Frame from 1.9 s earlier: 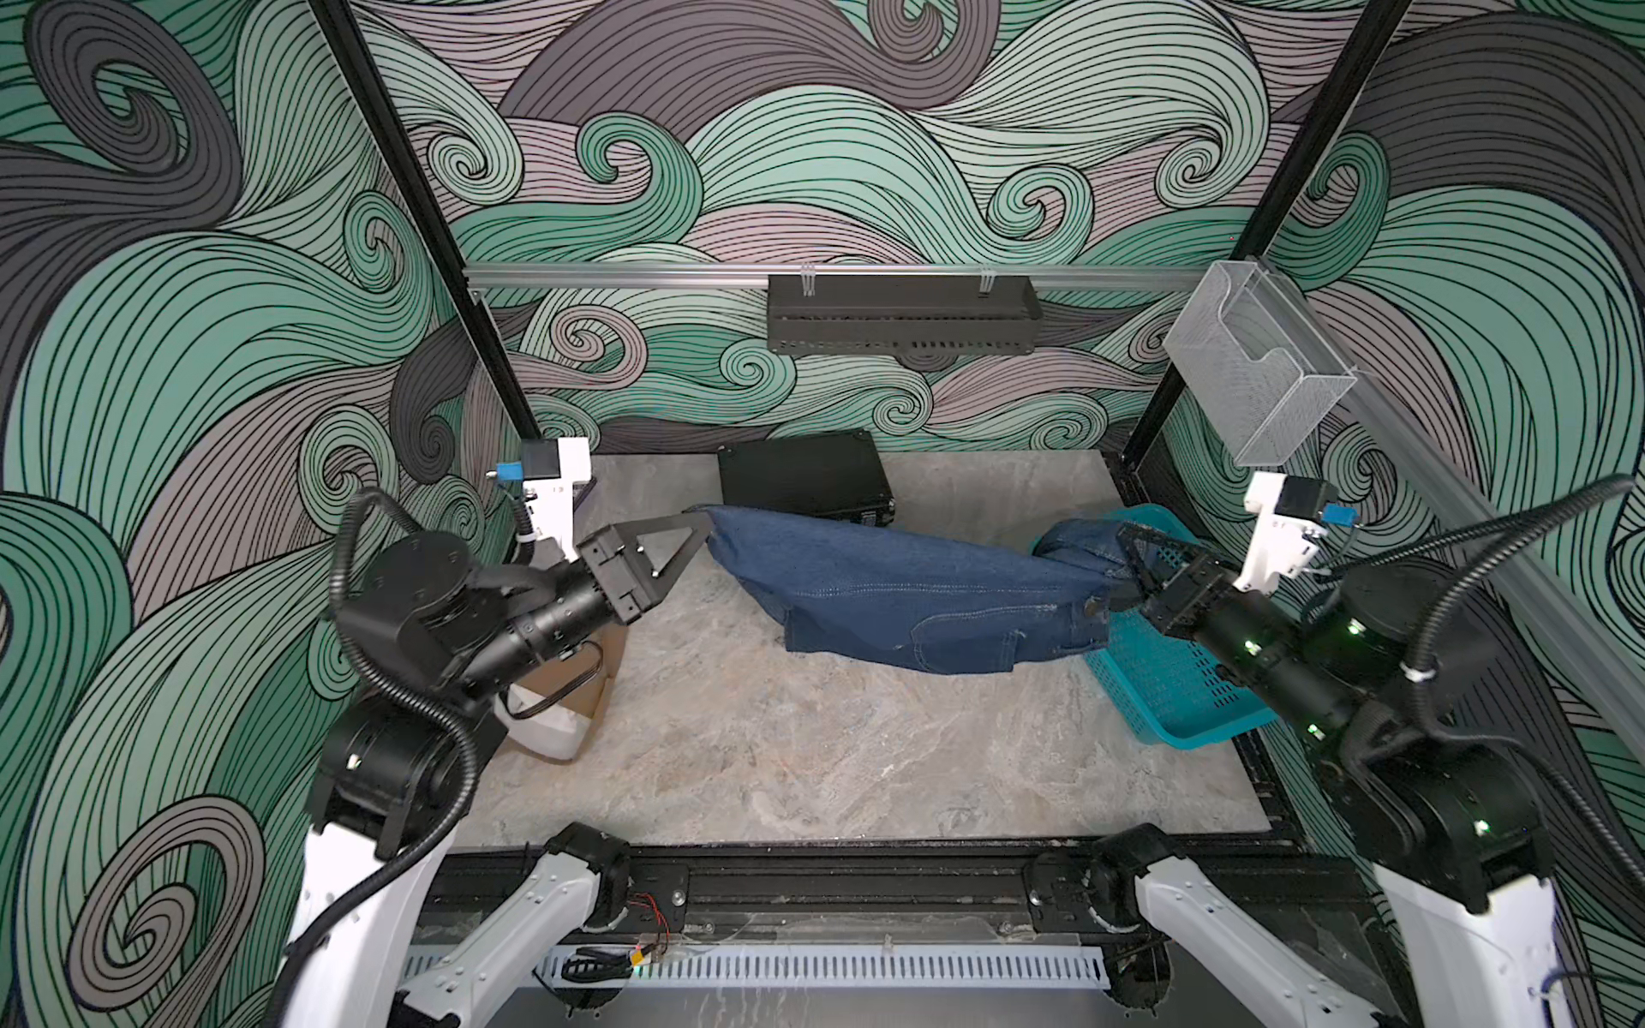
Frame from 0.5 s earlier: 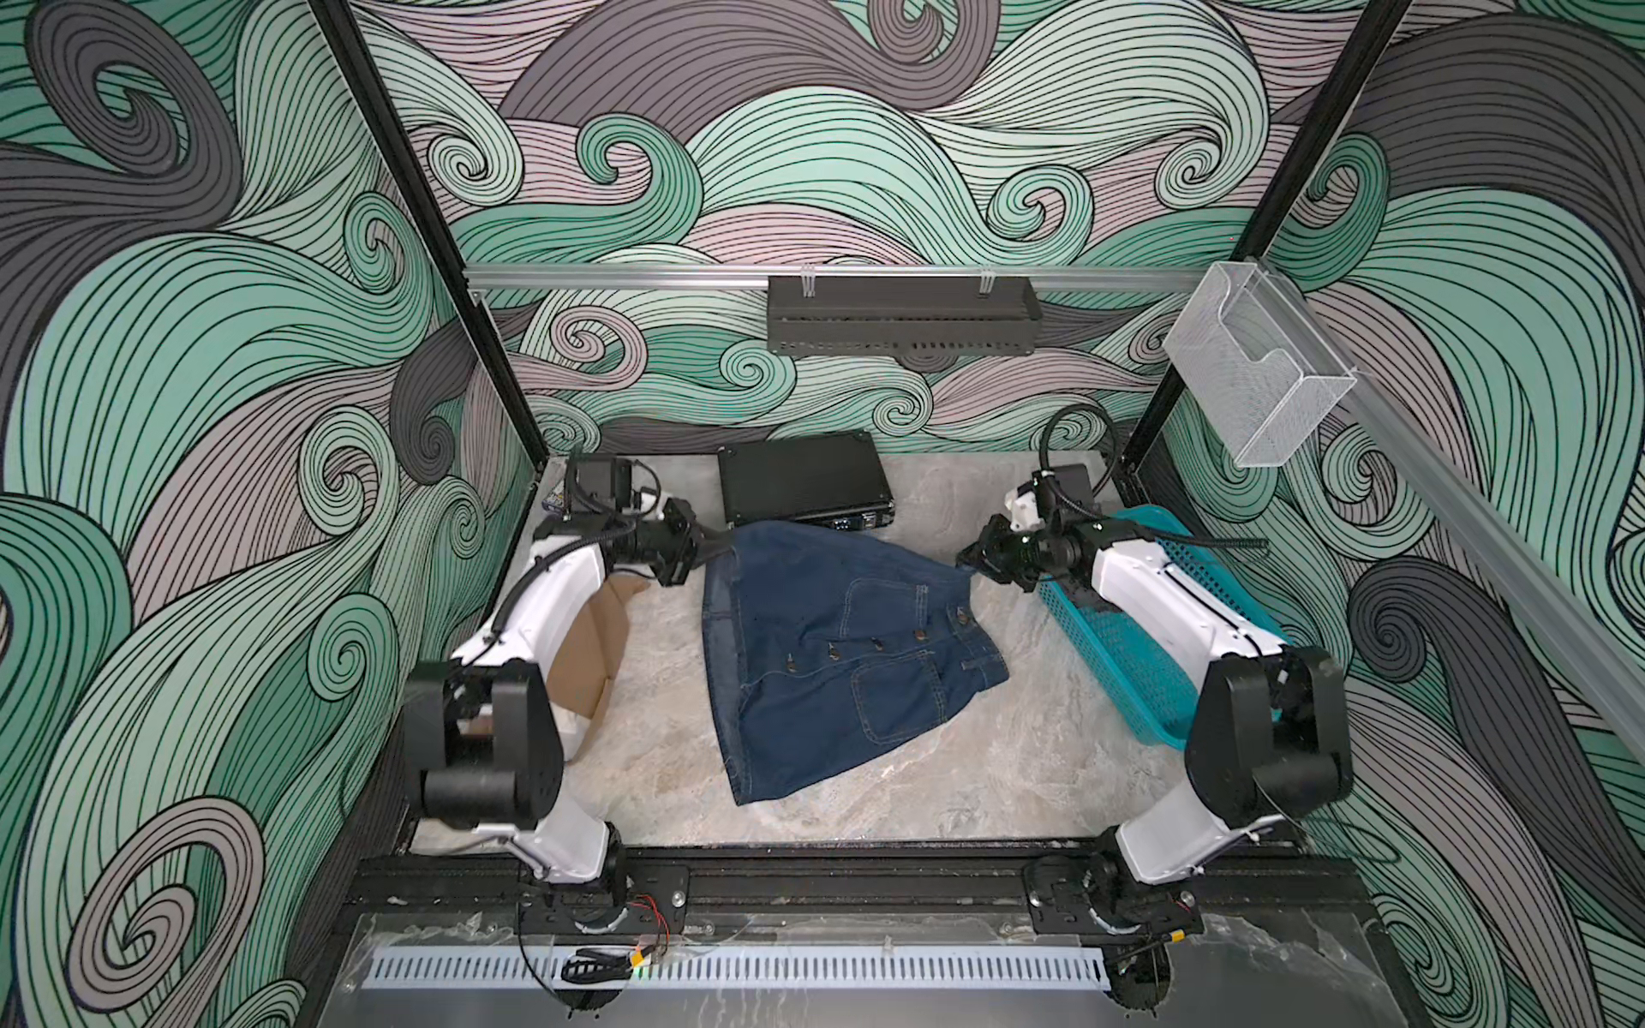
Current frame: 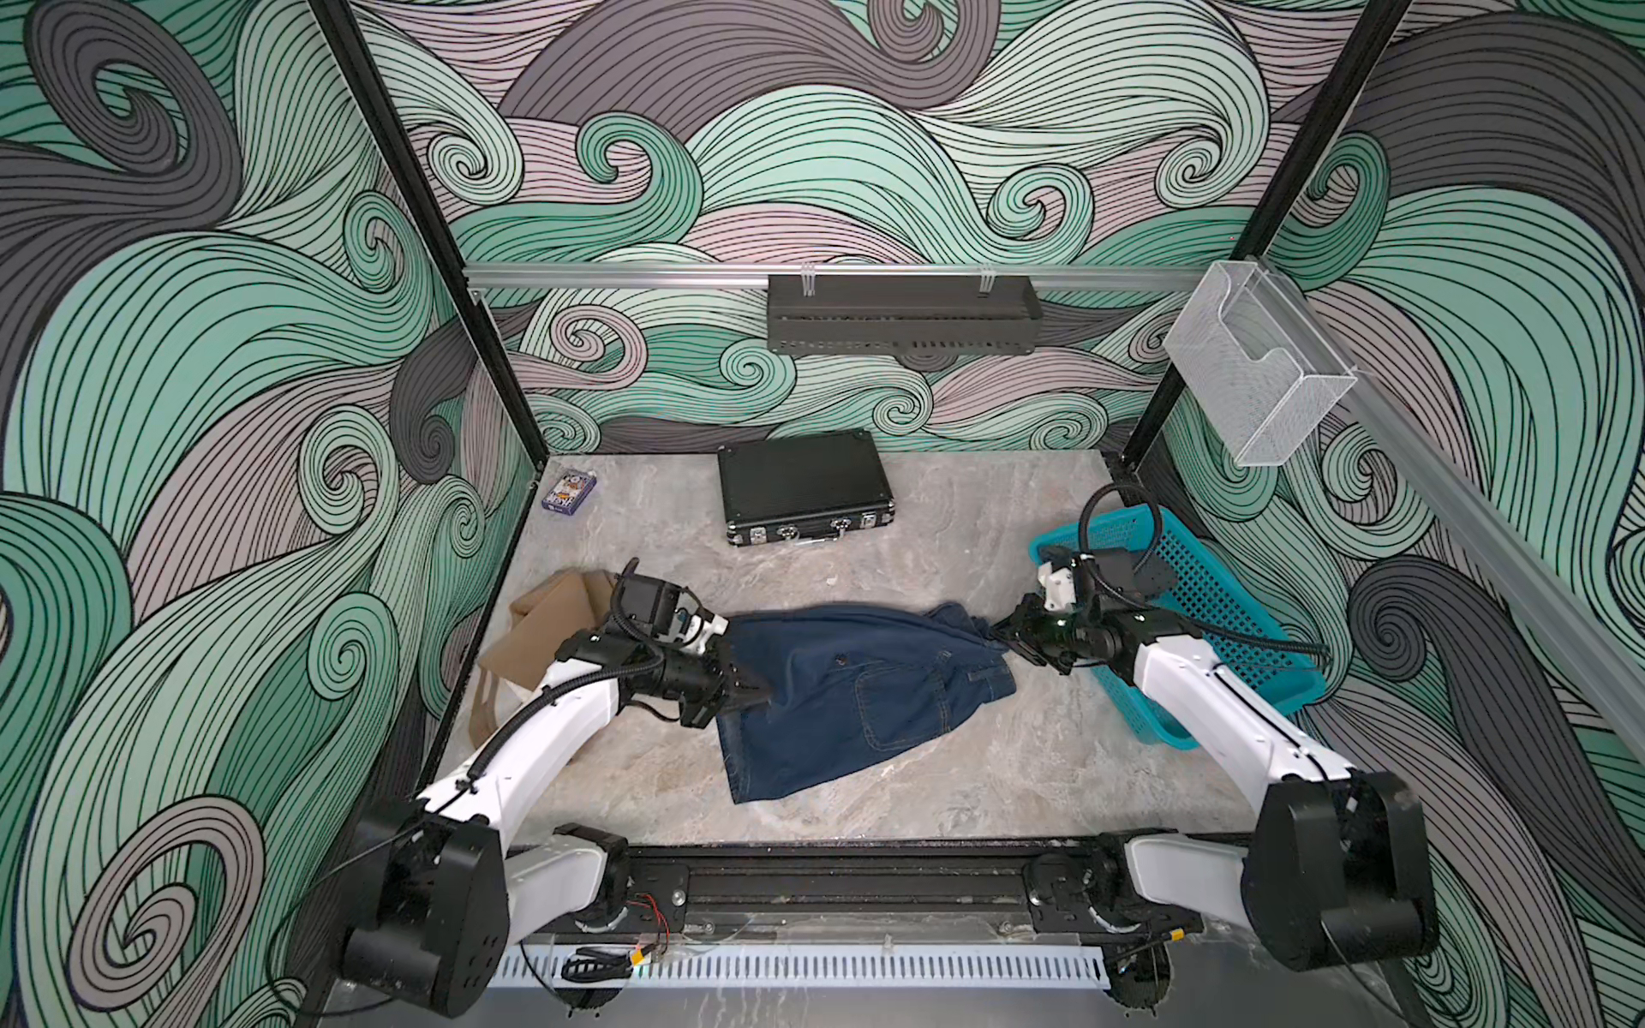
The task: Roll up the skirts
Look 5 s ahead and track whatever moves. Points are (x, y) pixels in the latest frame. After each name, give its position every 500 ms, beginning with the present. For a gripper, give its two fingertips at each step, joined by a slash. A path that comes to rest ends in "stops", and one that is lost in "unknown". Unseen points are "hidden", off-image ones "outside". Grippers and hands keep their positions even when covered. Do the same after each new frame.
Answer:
blue denim skirt: (848, 689) (861, 699) (862, 700) (864, 702) (851, 689) (842, 680) (840, 678) (836, 668) (836, 652) (857, 657) (860, 662)
left gripper: (769, 691)/(769, 699) (750, 771)/(748, 779) (742, 695)/(725, 723) (735, 635)/(709, 684) (718, 624)/(706, 653) (707, 604)/(693, 628) (728, 659)/(698, 699) (735, 693)/(713, 728) (736, 624)/(722, 653) (803, 571)/(779, 602) (787, 531)/(772, 550)
right gripper: (990, 627)/(992, 635) (1020, 663)/(1023, 671) (1002, 626)/(1009, 641) (956, 590)/(968, 611) (955, 601)/(967, 618) (965, 604)/(975, 621) (970, 635)/(975, 660) (961, 686)/(966, 713) (929, 731)/(935, 758) (867, 764)/(874, 792) (838, 765)/(847, 802)

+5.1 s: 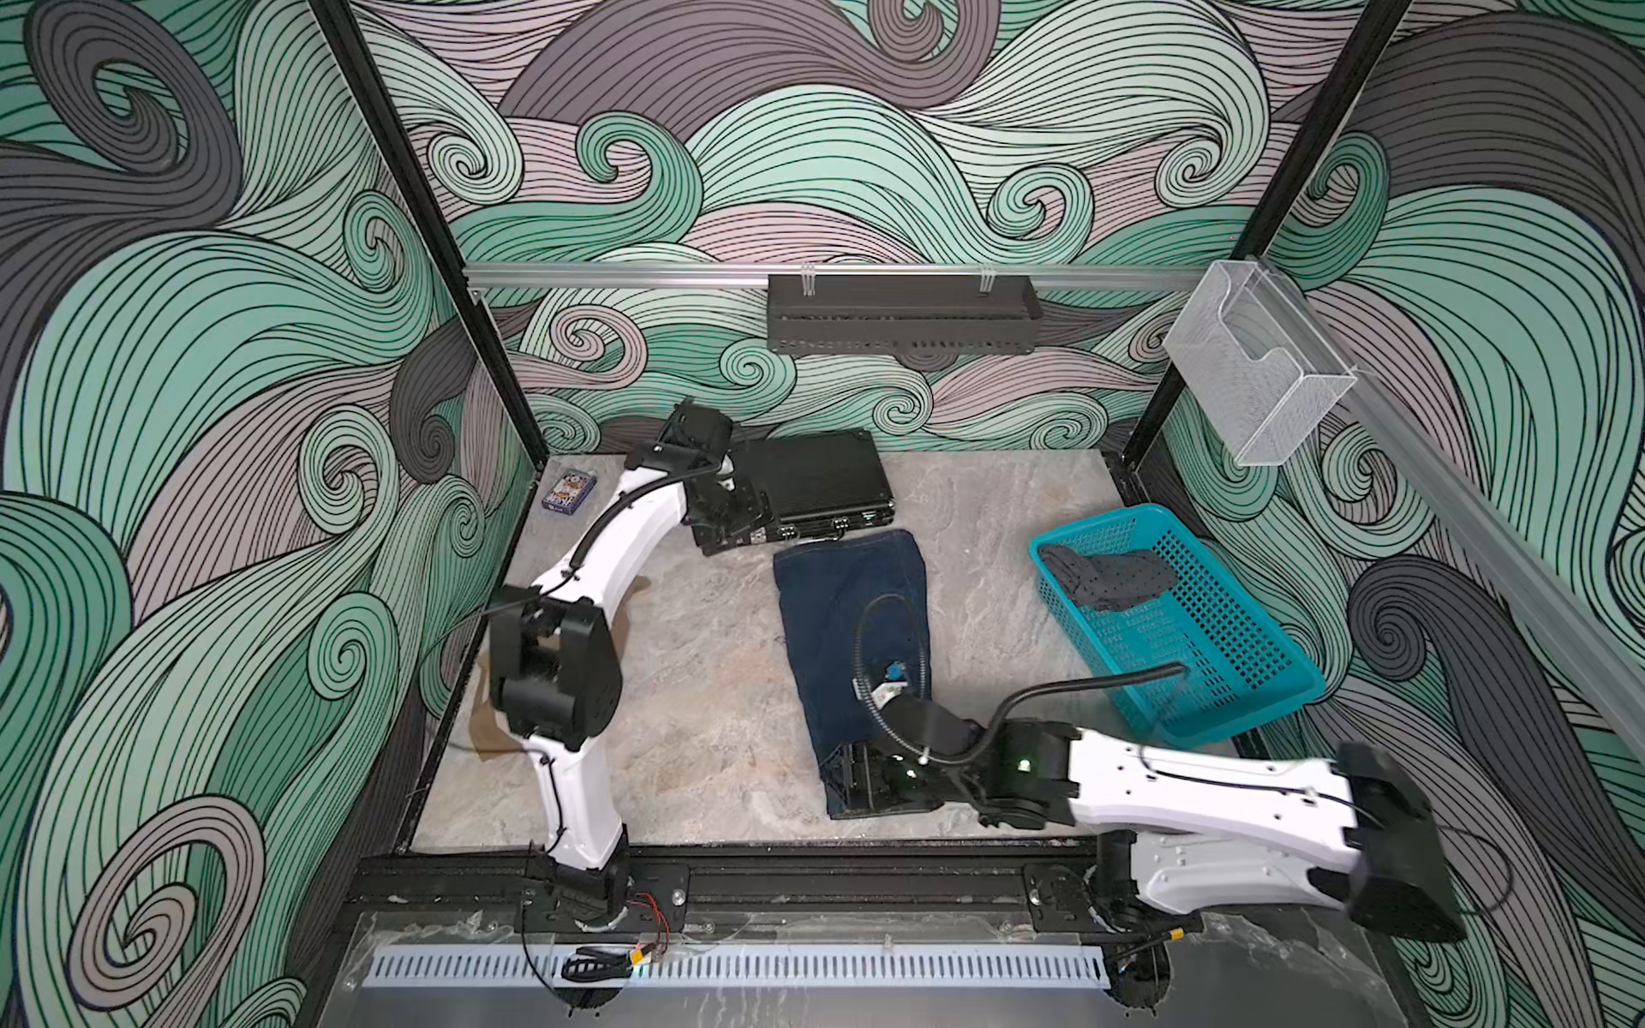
blue denim skirt: (859, 663) (860, 665) (858, 664) (832, 661) (820, 660) (820, 660) (820, 659) (819, 652) stops
left gripper: (774, 519)/(763, 535) (808, 699)/(783, 724) (820, 750)/(801, 769) (772, 721)/(759, 738) (748, 707)/(720, 734) (718, 653)/(682, 695) (703, 660)/(665, 704) (721, 670)/(688, 714) (738, 679)/(711, 723) (751, 685)/(727, 726) (753, 680)/(726, 712)
right gripper: (833, 763)/(843, 804) (912, 736)/(918, 772) (919, 746)/(935, 773) (863, 744)/(882, 768) (823, 754)/(842, 788) (760, 785)/(775, 821) (755, 760)/(774, 791) (789, 724)/(815, 754) (774, 707)/(801, 731) (763, 694)/(792, 714) (773, 693)/(800, 715)

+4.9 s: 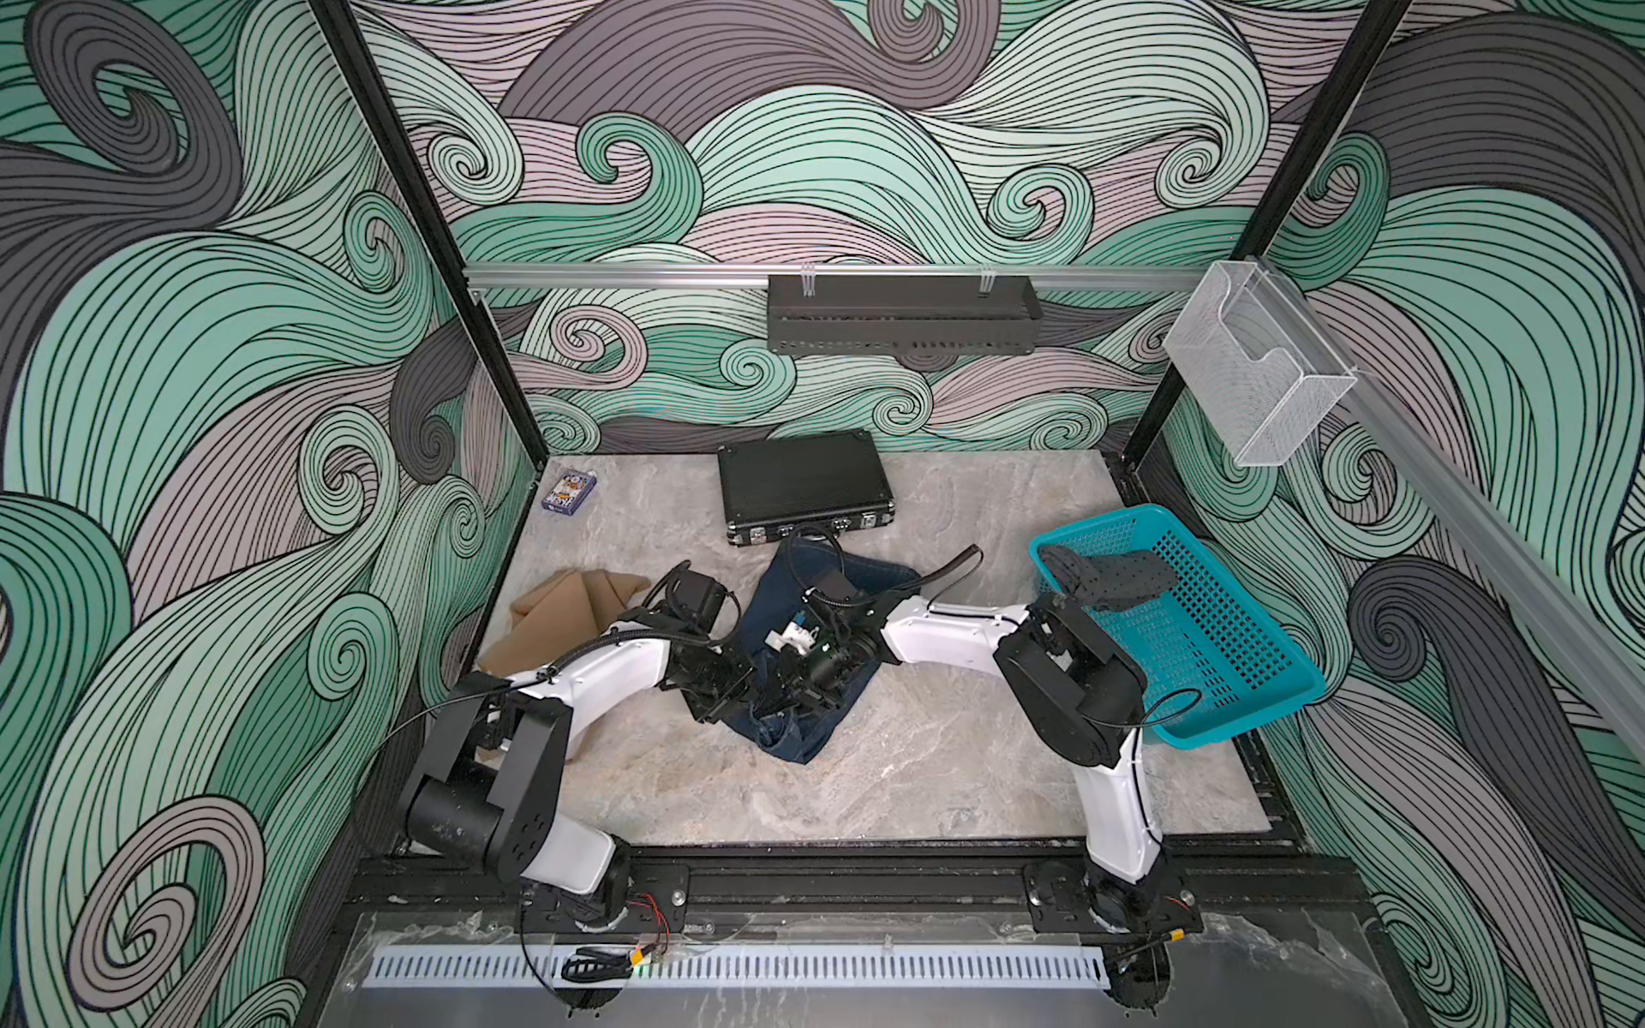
left gripper: (753, 681)/(727, 714) (753, 673)/(722, 702) (766, 666)/(727, 704) (767, 632)/(725, 673) (777, 605)/(729, 636) (754, 682)/(724, 720) (771, 657)/(751, 688) (763, 645)/(725, 676) (734, 663)/(693, 685) (743, 676)/(696, 694) (763, 653)/(720, 673)
right gripper: (763, 694)/(792, 714) (810, 691)/(833, 717) (763, 758)/(792, 792) (800, 682)/(826, 714) (815, 658)/(836, 678) (812, 660)/(838, 678) (812, 662)/(837, 680) (810, 678)/(830, 702) (762, 772)/(803, 808) (722, 779)/(748, 812) (763, 735)/(789, 784)

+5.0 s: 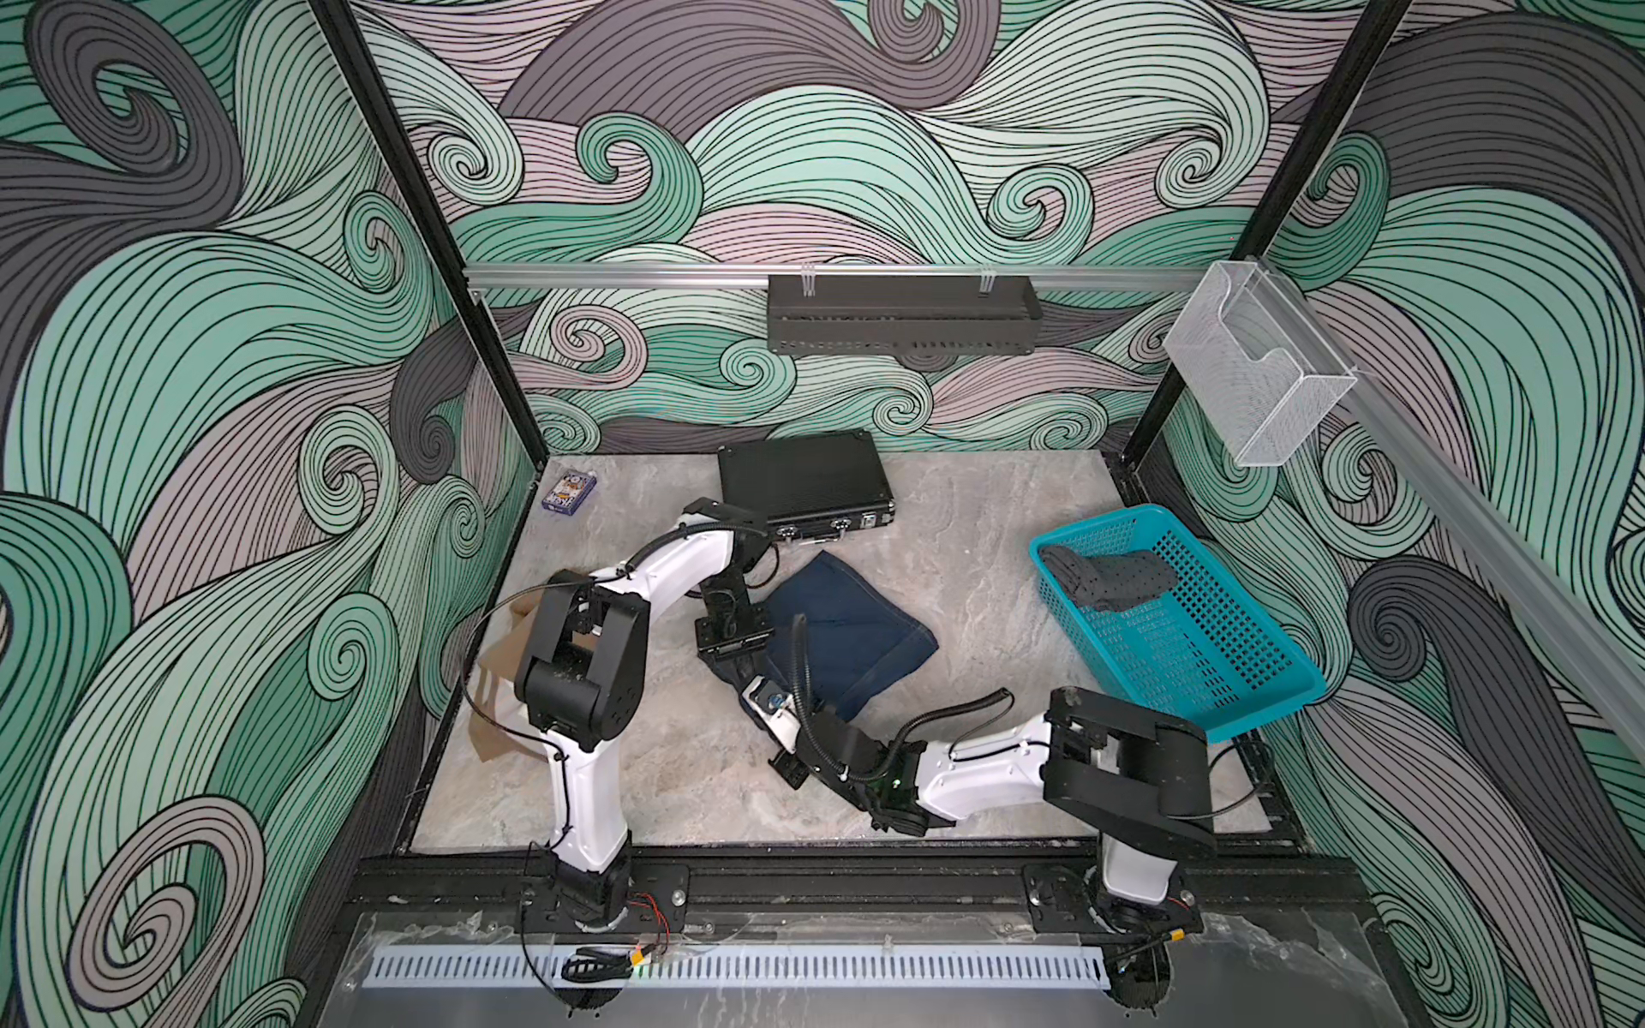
left gripper: (763, 653)/(720, 673) (777, 614)/(733, 636) (781, 622)/(734, 649) (783, 631)/(735, 661) (776, 643)/(730, 665) (771, 653)/(729, 667) (771, 649)/(728, 661) (775, 635)/(731, 651) (780, 618)/(734, 638) (779, 641)/(758, 672) (799, 647)/(776, 678)
right gripper: (763, 735)/(789, 784) (825, 710)/(835, 745) (833, 702)/(843, 736) (840, 694)/(851, 728) (838, 702)/(851, 736) (823, 742)/(852, 781) (814, 769)/(855, 816) (827, 749)/(860, 798) (842, 727)/(865, 779) (857, 711)/(878, 745) (852, 707)/(872, 738)

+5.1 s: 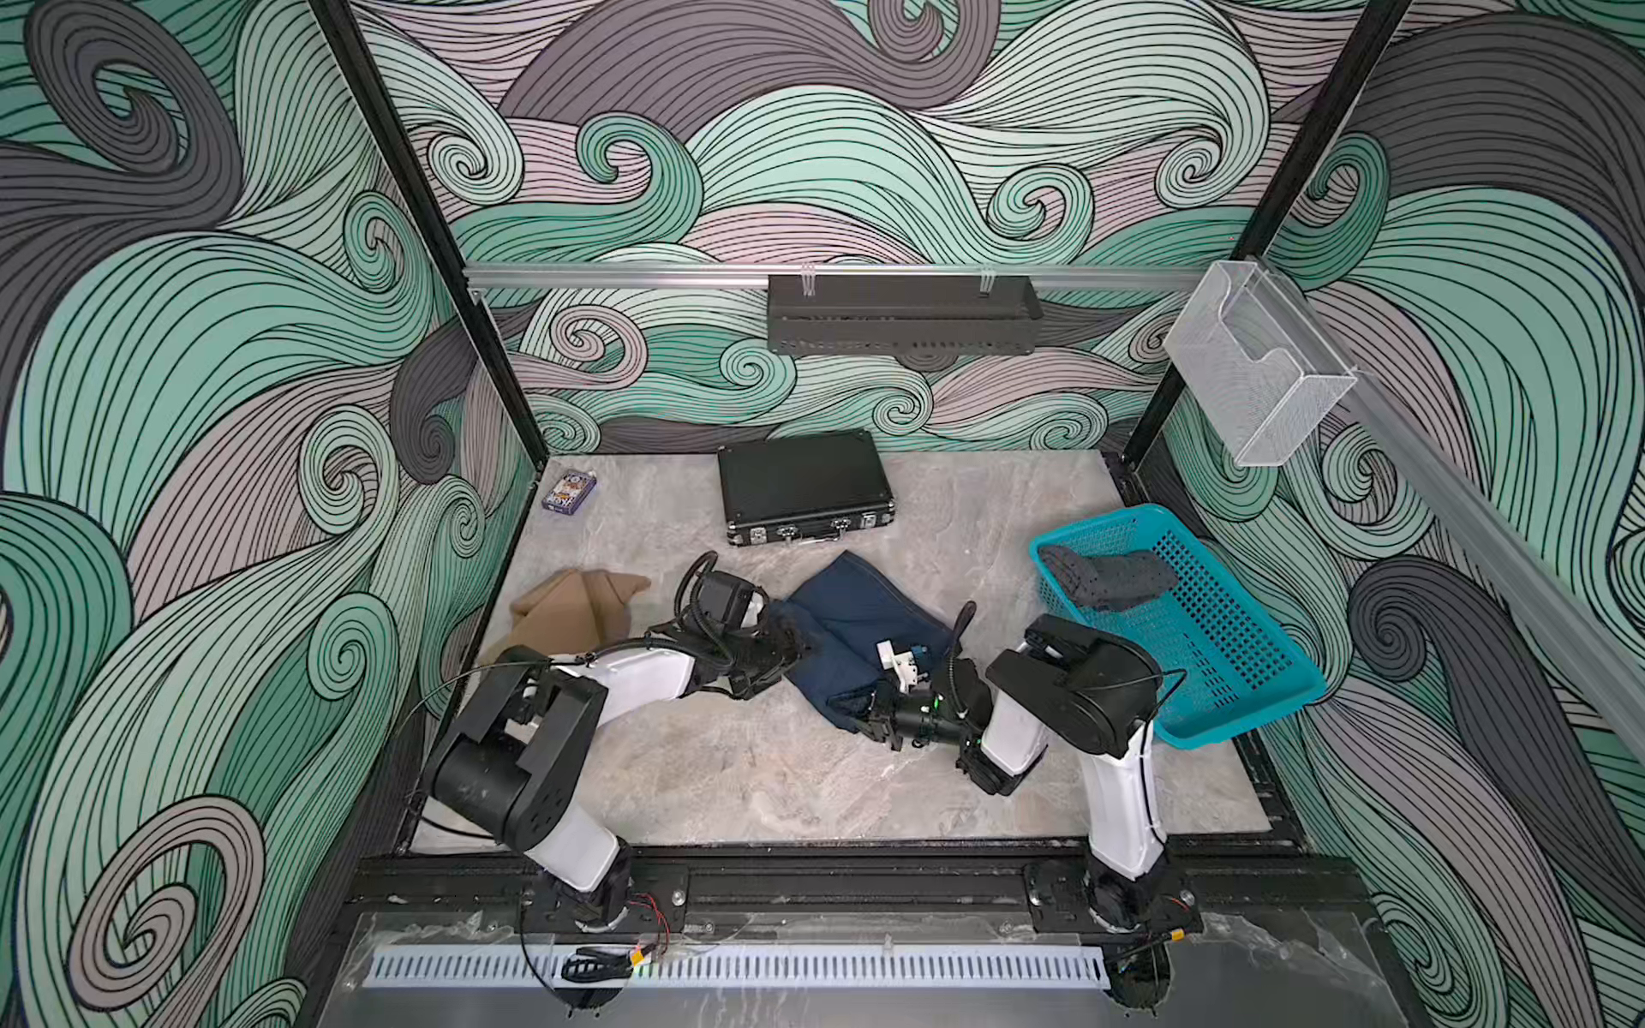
blue denim skirt: (861, 640) (861, 640) (827, 649) (813, 668) (817, 689) (817, 688) (817, 687) (818, 686) stops
left gripper: (802, 648)/(779, 678) (807, 648)/(781, 676) (780, 651)/(734, 670) (774, 656)/(727, 667) (776, 661)/(728, 671) (777, 664)/(729, 673) (778, 666)/(731, 675) (781, 669)/(735, 676) (793, 670)/(746, 679) (805, 672)/(757, 682) (814, 673)/(766, 683)
right gripper: (851, 707)/(871, 738) (848, 702)/(871, 735) (837, 726)/(870, 757) (817, 763)/(856, 806) (798, 769)/(821, 806) (819, 745)/(839, 778) (839, 721)/(857, 750) (855, 708)/(871, 735) (848, 743)/(871, 773) (841, 777)/(871, 810) (829, 800)/(862, 836)

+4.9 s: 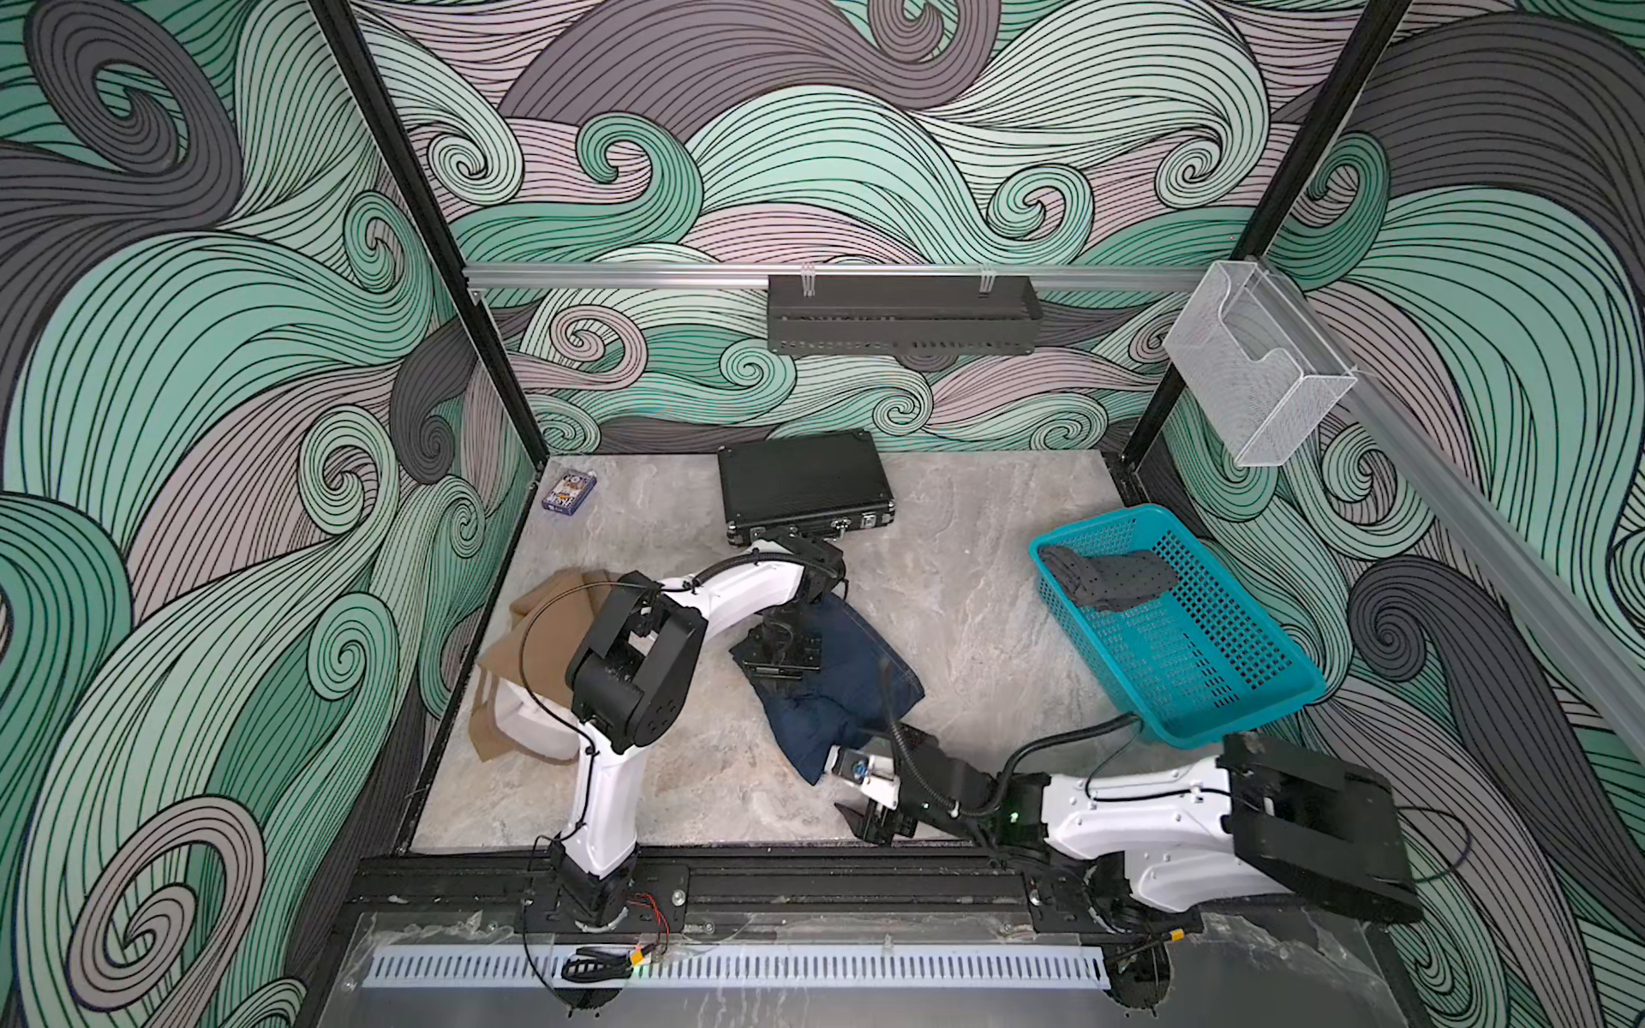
left gripper: (815, 673)/(766, 684) (813, 673)/(764, 681) (812, 667)/(763, 673) (799, 612)/(753, 642) (797, 653)/(769, 684) (818, 658)/(793, 684) (811, 656)/(774, 681) (799, 661)/(753, 678) (790, 667)/(738, 677) (788, 666)/(737, 676) (800, 649)/(754, 666)
right gripper: (835, 804)/(871, 840) (803, 781)/(826, 819) (826, 762)/(846, 802) (876, 738)/(889, 786) (894, 712)/(902, 745) (887, 705)/(900, 736) (887, 718)/(909, 746) (861, 747)/(890, 783) (828, 770)/(857, 810) (802, 769)/(827, 810) (829, 744)/(850, 789)

